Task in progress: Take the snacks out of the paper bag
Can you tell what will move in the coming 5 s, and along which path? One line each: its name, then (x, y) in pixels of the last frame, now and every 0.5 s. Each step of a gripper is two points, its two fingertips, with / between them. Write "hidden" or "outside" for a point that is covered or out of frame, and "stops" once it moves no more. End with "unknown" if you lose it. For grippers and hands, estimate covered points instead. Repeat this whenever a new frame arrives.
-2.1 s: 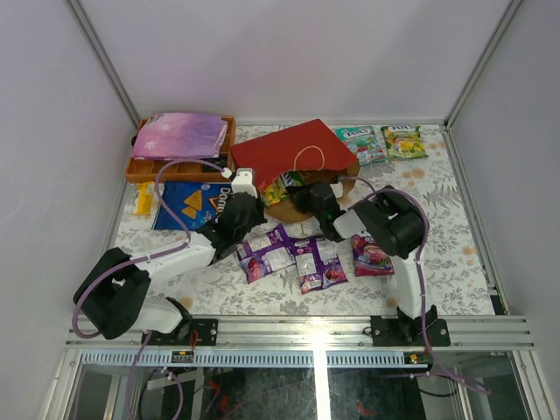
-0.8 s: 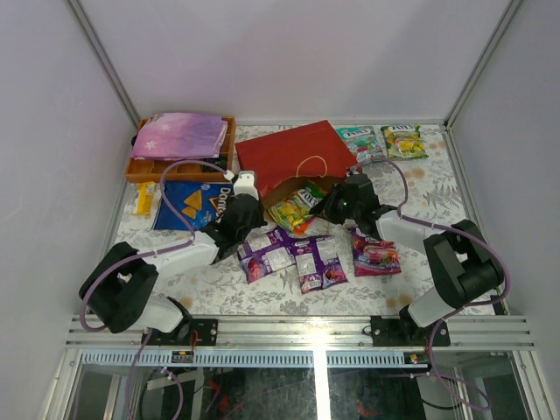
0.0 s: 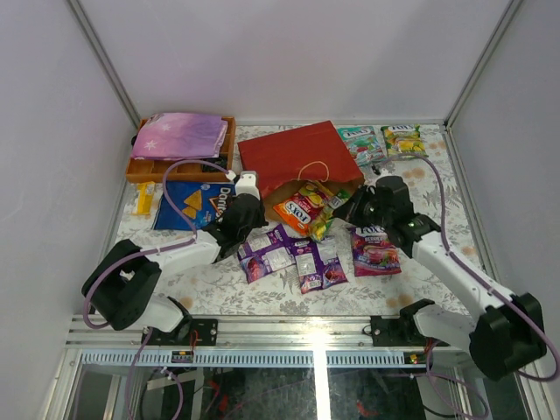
red paper bag: (300, 170) (300, 170) (300, 170) (301, 170) (301, 170) (300, 169) (300, 168) (300, 168) (301, 167) (303, 166) (319, 159)
green and yellow Fox's candy packet: (330, 215) (345, 233) (358, 240) stops
orange Fox's candy packet: (305, 207) (307, 207) (307, 207) (307, 207) (307, 207) (304, 204) (317, 206) (348, 216) (383, 229) (414, 241) (416, 242)
robot's left gripper: (262, 207)/(263, 207) (263, 207)/(263, 207) (262, 209)/(262, 209) (263, 211)/(263, 211) (264, 213)/(265, 213) (265, 213)/(265, 213) (264, 213)/(264, 213) (264, 213)/(264, 213) (263, 209)/(264, 209) (267, 208)/(267, 208) (282, 187)/(282, 187)
robot's right gripper: (334, 212)/(334, 212) (351, 235)/(356, 236) (353, 214)/(381, 220) (322, 224)/(336, 229) (311, 219)/(323, 225) (303, 215)/(313, 221) (310, 207)/(310, 207) (355, 218)/(355, 218) (407, 230)/(407, 230) (401, 230)/(409, 251) (414, 206)/(427, 227)

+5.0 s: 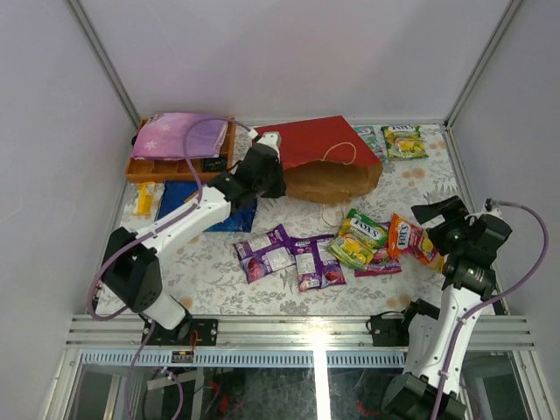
red paper bag: (320, 158) (315, 156) (310, 154) (304, 152) (291, 135) (285, 108) (283, 103) stops
robot's left gripper: (282, 186)/(282, 186) (254, 167)/(254, 167) (262, 159)/(262, 159) (255, 151)/(255, 151) (245, 136)/(245, 135) (234, 109)/(240, 98) (228, 103)/(238, 84) (180, 83)/(201, 65) (203, 151)/(230, 145) (216, 116)/(244, 119) (223, 106)/(250, 111)
robot's right gripper: (413, 207)/(427, 227) (372, 213)/(391, 228) (345, 197)/(364, 205) (339, 185)/(355, 190) (324, 153)/(342, 157) (312, 112)/(334, 116) (309, 102)/(334, 102) (322, 89)/(345, 89) (321, 121)/(342, 119) (323, 122)/(341, 114) (319, 101)/(335, 89)

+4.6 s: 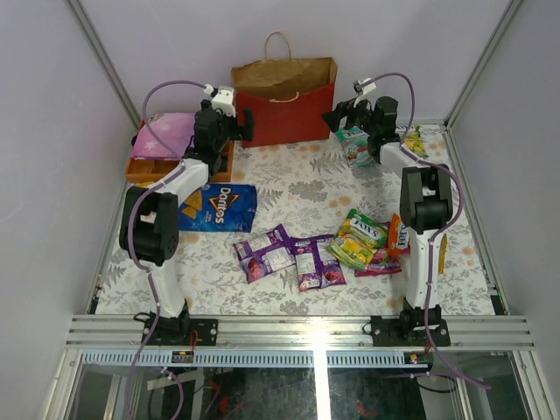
red paper bag: (283, 102) (284, 101) (283, 102) (285, 102) (285, 102) (285, 102) (279, 103) (276, 105) (276, 114) stops
robot's left gripper: (221, 114)/(248, 118) (223, 101)/(250, 106) (233, 101)/(244, 103) (226, 101)/(243, 105) (224, 108)/(247, 114) (224, 106)/(248, 113) (226, 104)/(249, 112) (224, 105)/(246, 111) (220, 111)/(243, 117) stops
robot's right gripper: (321, 115)/(338, 105) (320, 92)/(333, 81) (323, 89)/(326, 86) (319, 116)/(336, 104) (329, 89)/(348, 73) (322, 106)/(334, 90) (309, 109)/(320, 91) (312, 105)/(316, 96) (312, 130)/(321, 111) (312, 124)/(323, 107) (311, 115)/(327, 97)

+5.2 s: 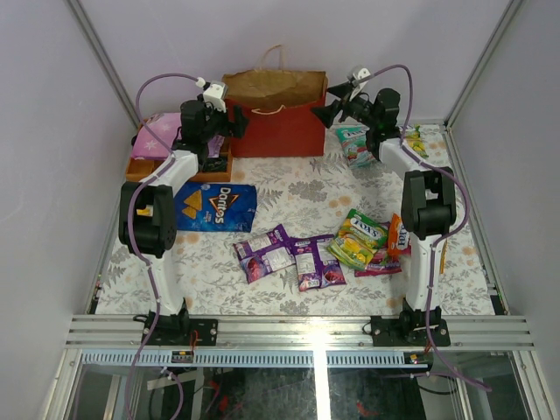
robot's left gripper: (221, 111)/(243, 117) (221, 112)/(243, 118) (215, 100)/(241, 109) (290, 88)/(310, 115) (297, 114)/(310, 137) (300, 120)/(304, 127) (290, 92)/(307, 120) (296, 97)/(310, 122) (297, 114)/(303, 126) (300, 123)/(301, 125) (300, 125)/(301, 127)
robot's right gripper: (311, 109)/(326, 90) (309, 107)/(323, 87) (314, 109)/(328, 91) (328, 102)/(343, 84) (326, 115)/(337, 98) (326, 115)/(337, 100) (326, 114)/(337, 98) (326, 114)/(337, 98) (325, 119)/(336, 104) (314, 127)/(325, 110) (312, 126)/(323, 108)

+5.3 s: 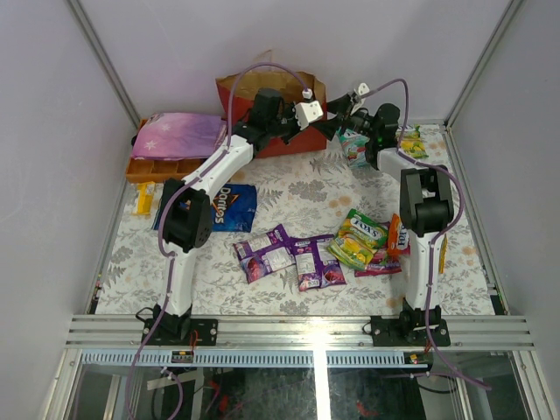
robot's left gripper: (300, 125)/(301, 127) (299, 125)/(300, 127) (296, 127)/(297, 129) (295, 127)/(296, 129) (295, 127)/(296, 129) (296, 128)/(297, 130) (295, 128)/(295, 129) (284, 112)/(298, 139) (223, 82)/(253, 103) (211, 114)/(241, 122) (227, 167)/(253, 165)
robot's right gripper: (310, 123)/(318, 107) (310, 111)/(315, 99) (318, 120)/(330, 97) (324, 112)/(337, 90) (316, 115)/(326, 95) (310, 117)/(318, 98) (311, 121)/(318, 105) (313, 115)/(315, 110) (316, 103)/(316, 103) (308, 106)/(325, 91) (388, 103)/(413, 113)

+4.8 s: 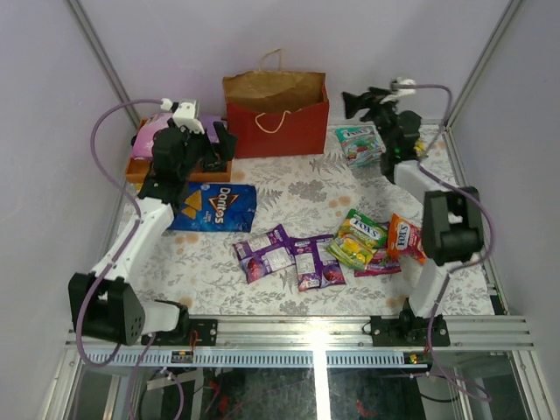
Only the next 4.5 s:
green and yellow Fox's candy packet: (358, 240) (358, 240) (358, 240) (356, 238) (353, 222) (383, 198) (406, 192) (418, 191) stops
robot's left gripper: (205, 133)/(235, 134) (248, 221)/(272, 222) (245, 242)/(268, 242) (248, 244)/(271, 243) (250, 244)/(273, 243) (249, 238)/(273, 238) (249, 240)/(273, 241) (251, 241)/(276, 242) (251, 245)/(273, 245) (248, 244)/(275, 249)
robot's right gripper: (345, 92)/(370, 88) (382, 167)/(405, 181) (368, 241)/(387, 257) (365, 246)/(373, 253) (362, 222)/(362, 222) (390, 181)/(390, 181) (419, 201)/(419, 201) (428, 177)/(431, 199) (372, 200)/(390, 215) (310, 263)/(337, 258)

